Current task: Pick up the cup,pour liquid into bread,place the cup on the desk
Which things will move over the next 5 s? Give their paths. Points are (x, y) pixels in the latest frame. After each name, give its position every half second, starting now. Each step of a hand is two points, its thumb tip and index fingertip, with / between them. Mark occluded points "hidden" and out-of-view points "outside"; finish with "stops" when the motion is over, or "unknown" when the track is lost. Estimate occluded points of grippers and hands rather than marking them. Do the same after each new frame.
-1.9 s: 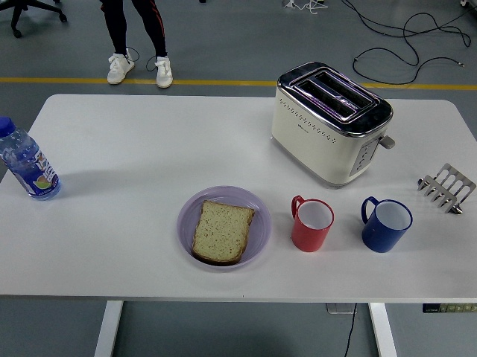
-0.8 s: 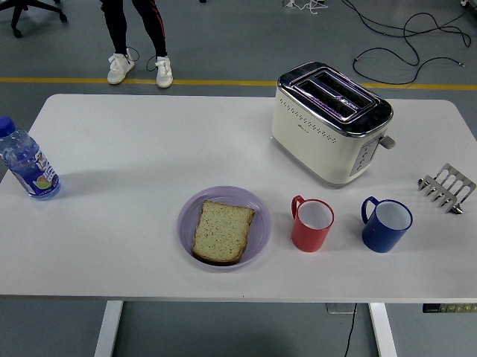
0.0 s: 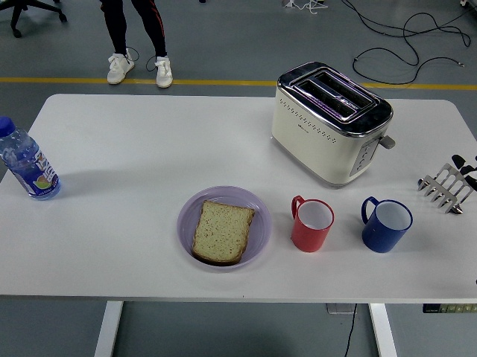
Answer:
blue mug: (386, 225) (386, 225) (386, 225) (386, 225) (386, 225) (387, 225) (388, 224) (390, 223) (394, 215) (397, 182) (332, 139)
white and black robot hand: (454, 156)/(476, 157) (411, 189)/(464, 147) (389, 219)/(436, 178) (380, 227)/(427, 190) (370, 229)/(414, 195) (367, 226)/(413, 196) (367, 223)/(408, 197) (369, 222)/(405, 202) (372, 214)/(409, 201) (374, 183)/(416, 165) (313, 153)/(348, 108)

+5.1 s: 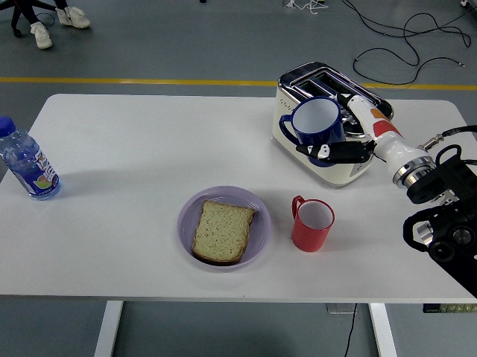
blue mug: (316, 131) (271, 139) (256, 152) (259, 159) (257, 182) (274, 181) (285, 177) (298, 168) (332, 142) (376, 130) (400, 131)
white and black robot hand: (297, 148)/(330, 97) (260, 166)/(265, 111) (255, 174)/(239, 128) (262, 179)/(238, 139) (257, 203)/(240, 160) (263, 203)/(265, 152) (267, 193)/(289, 145) (280, 174)/(312, 137) (312, 144)/(350, 118) (356, 128)/(399, 107) (380, 130)/(425, 113)

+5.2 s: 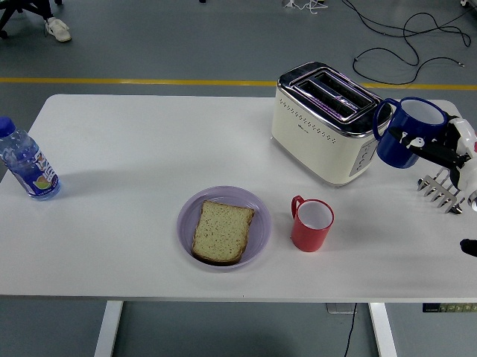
blue mug: (410, 132) (420, 149) (429, 158) (428, 170) (421, 194) (412, 215) (404, 218) stops
white and black robot hand: (390, 131)/(435, 115) (399, 150)/(445, 131) (409, 159)/(455, 143) (407, 172)/(451, 156) (400, 196)/(441, 180) (391, 216)/(431, 200) (382, 218)/(422, 203) (380, 222)/(419, 206) (382, 222)/(421, 199) (384, 222)/(423, 191) (384, 228)/(421, 190)

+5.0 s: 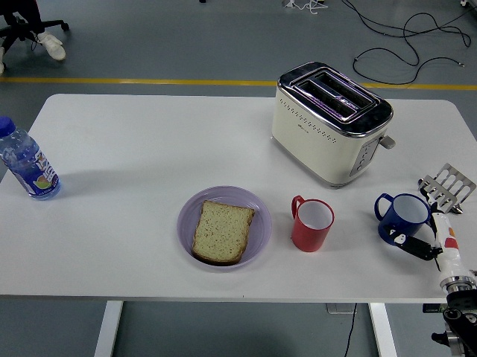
white and black robot hand: (384, 228)/(421, 190) (385, 215)/(425, 172) (403, 181)/(445, 140) (436, 153)/(465, 133) outside outside outside outside outside outside outside

